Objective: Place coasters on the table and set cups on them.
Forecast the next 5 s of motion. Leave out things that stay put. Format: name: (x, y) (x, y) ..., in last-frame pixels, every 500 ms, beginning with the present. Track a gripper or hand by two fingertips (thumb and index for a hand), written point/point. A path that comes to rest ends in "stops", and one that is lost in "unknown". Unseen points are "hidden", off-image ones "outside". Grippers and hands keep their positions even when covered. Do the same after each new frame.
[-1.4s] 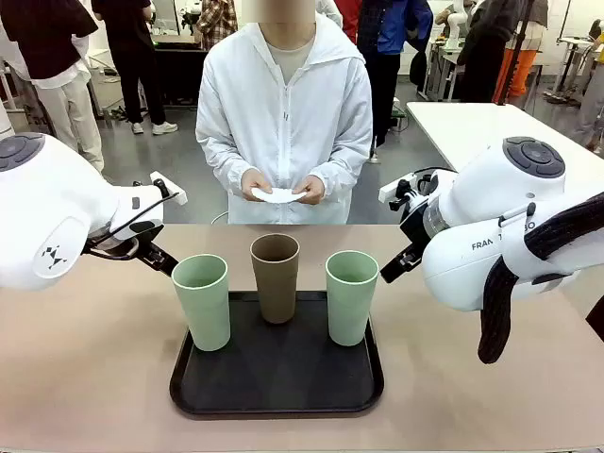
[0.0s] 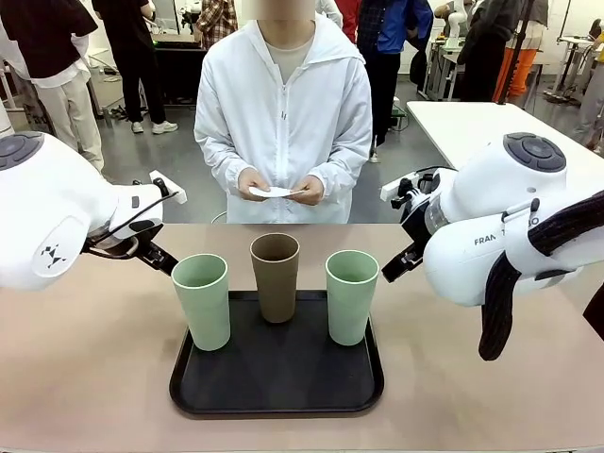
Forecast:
white scalloped coaster: (285, 193) (286, 192) (286, 192) (287, 192) (287, 193) (287, 193) (286, 193) (285, 193) (284, 195) (393, 231) (467, 257)
hand on the left: (269, 190)/(266, 198) (270, 190)/(267, 198) (270, 190)/(267, 198) (271, 190)/(268, 197) (270, 191)/(268, 198) (270, 191)/(267, 199) (269, 192)/(266, 200) (268, 192)/(266, 199) (268, 192)/(266, 198) (270, 188)/(275, 195) (272, 186)/(280, 194)
hand on the right: (293, 190)/(287, 197) (293, 190)/(289, 197) (294, 190)/(290, 197) (294, 190)/(292, 196) (294, 190)/(291, 197) (294, 191)/(291, 198) (293, 191)/(291, 198) (293, 191)/(292, 198) (296, 191)/(289, 201) (400, 224)/(402, 225) (469, 250)/(480, 243)
robot's left gripper: (180, 276)/(150, 256) (148, 258)/(115, 235) (115, 283)/(80, 260) (122, 278)/(89, 259) (73, 206)/(78, 225) outside outside stops
robot's right gripper: (420, 256)/(388, 276) (467, 230)/(425, 248) (500, 257)/(453, 284) (493, 255)/(447, 265) (511, 239)/(500, 206) (566, 263)/(577, 217) (584, 288)/(595, 242) (583, 295)/(595, 249) stops

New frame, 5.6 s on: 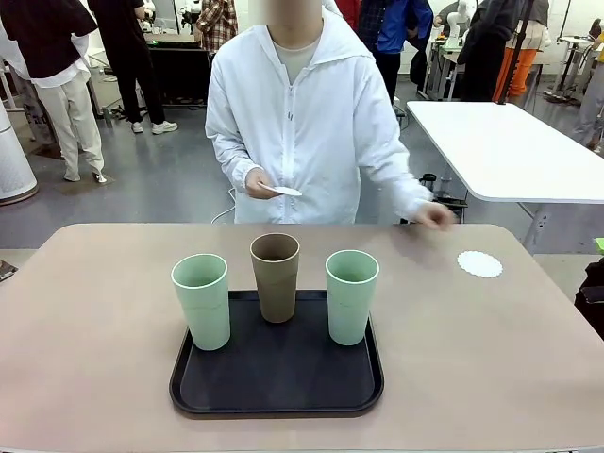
white scalloped coaster: (284, 191) (277, 189) (267, 191) (272, 191) (277, 192) stops
white scalloped coaster: (275, 189) (269, 189) (256, 191) (261, 191) (267, 192) stops
hand on the left: (273, 186)/(280, 193) (266, 186)/(273, 193) (255, 188)/(259, 194) (261, 189)/(263, 196) (266, 190)/(268, 197) stops
hand on the right: (437, 228)/(452, 226) (285, 184)/(281, 193) (271, 189)/(270, 194) (277, 188)/(277, 195) (282, 188)/(284, 196) stops
robot's right gripper: (585, 296)/(595, 249) (585, 296)/(596, 251) (563, 232)/(567, 219) (490, 210)/(482, 230) (455, 241)/(456, 268) (456, 240)/(457, 268) (453, 215)/(465, 256) (417, 254)/(432, 291) (399, 267)/(419, 304) (395, 269)/(415, 305) (393, 268)/(412, 303)

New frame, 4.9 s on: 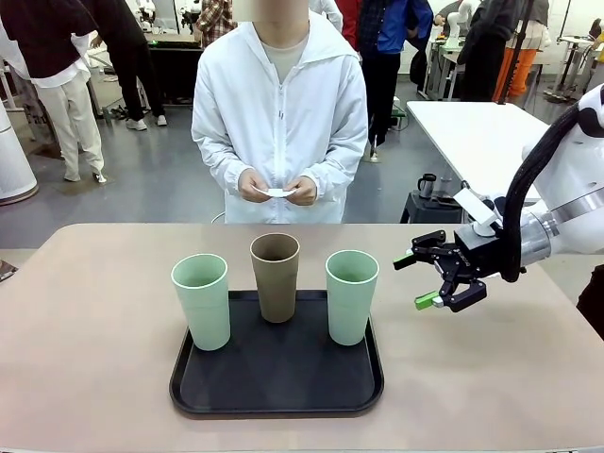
light green cup: (351, 296) (351, 296) (351, 296) (351, 296) (351, 296) (351, 296) (353, 292) (365, 275) (400, 227) (412, 214) (441, 206)
robot's right gripper: (394, 269)/(414, 304) (383, 264)/(397, 296) (370, 271)/(385, 302) (357, 277)/(373, 307) (349, 283)/(366, 312) (340, 287)/(358, 317) (337, 301)/(341, 307) (350, 272)/(365, 299) (389, 210)/(406, 238) (392, 210)/(408, 237) (451, 198)/(460, 218)

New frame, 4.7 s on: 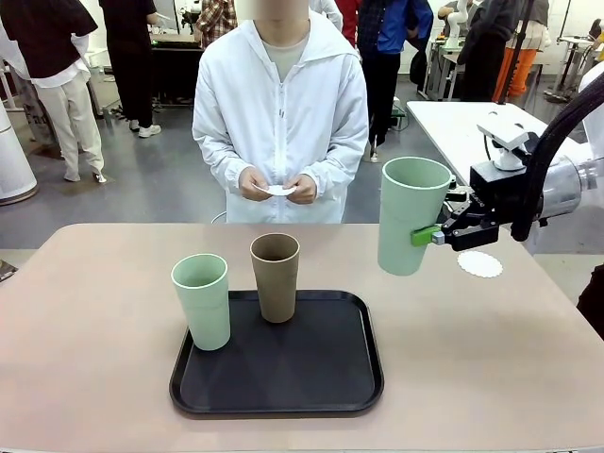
light green cup: (412, 214) (460, 200) (507, 186) (526, 180) (512, 186) (495, 200) (494, 209) (496, 217) (496, 223) (494, 227) (492, 231)
robot's right gripper: (398, 210)/(413, 237) (490, 191)/(496, 208) (515, 179)/(518, 194) (515, 180)/(518, 194) (504, 185)/(505, 199) (485, 199)/(487, 215) (492, 215)/(496, 230) (490, 222)/(494, 235) (487, 222)/(492, 234) (483, 227)/(488, 239) (482, 229)/(487, 241)

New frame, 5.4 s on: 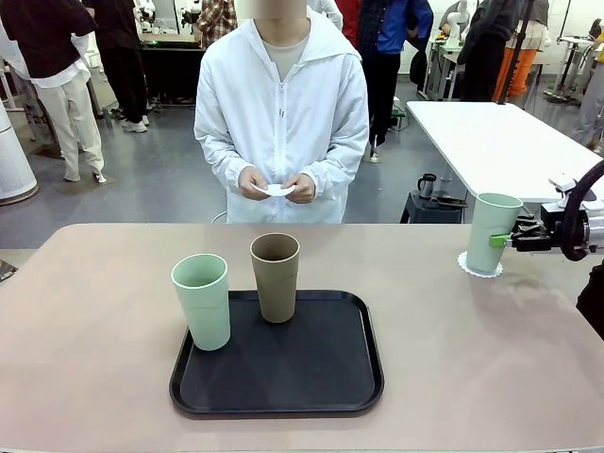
robot's right gripper: (483, 229)/(489, 241) (484, 230)/(490, 243) (485, 229)/(491, 243) (487, 233)/(494, 247) (493, 244)/(499, 256) (505, 249)/(508, 261) (544, 256)/(542, 266) (593, 232)/(585, 244) (589, 206)/(571, 222) (581, 205)/(562, 222) (583, 204)/(563, 221)

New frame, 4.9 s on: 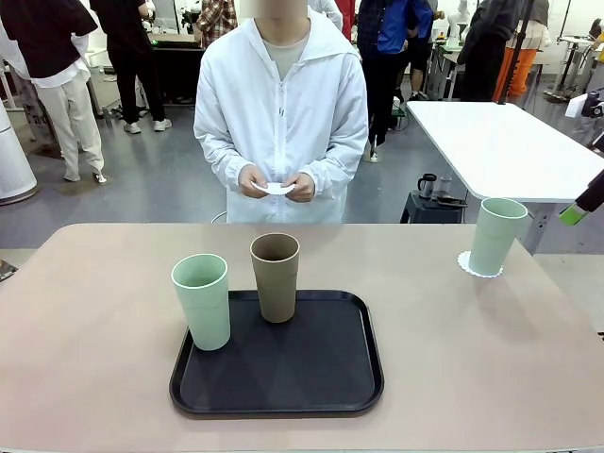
white scalloped coaster: (277, 189) (277, 188) (277, 188) (277, 188) (277, 189) (278, 189) (288, 184) (286, 229) (285, 259) stops
hand on the left: (267, 187)/(268, 194) (266, 186)/(268, 194) (266, 186)/(268, 193) (266, 186)/(268, 193) (267, 187)/(269, 194) (264, 186)/(269, 193) (263, 181)/(274, 190) (266, 176)/(275, 184) (267, 175)/(275, 181) (264, 179)/(271, 186) (258, 183)/(261, 190)
hand on the right: (282, 185)/(285, 193) (282, 184)/(284, 193) (281, 184)/(284, 193) (281, 184)/(284, 193) (282, 185)/(285, 193) (288, 186)/(288, 194) (302, 180)/(293, 187) (299, 221)/(297, 229) (295, 235)/(297, 246) (286, 182)/(278, 197) (269, 184)/(265, 191)
robot's right gripper: (583, 204)/(564, 221) (582, 204)/(562, 221) (582, 205)/(564, 218) outside outside outside stops

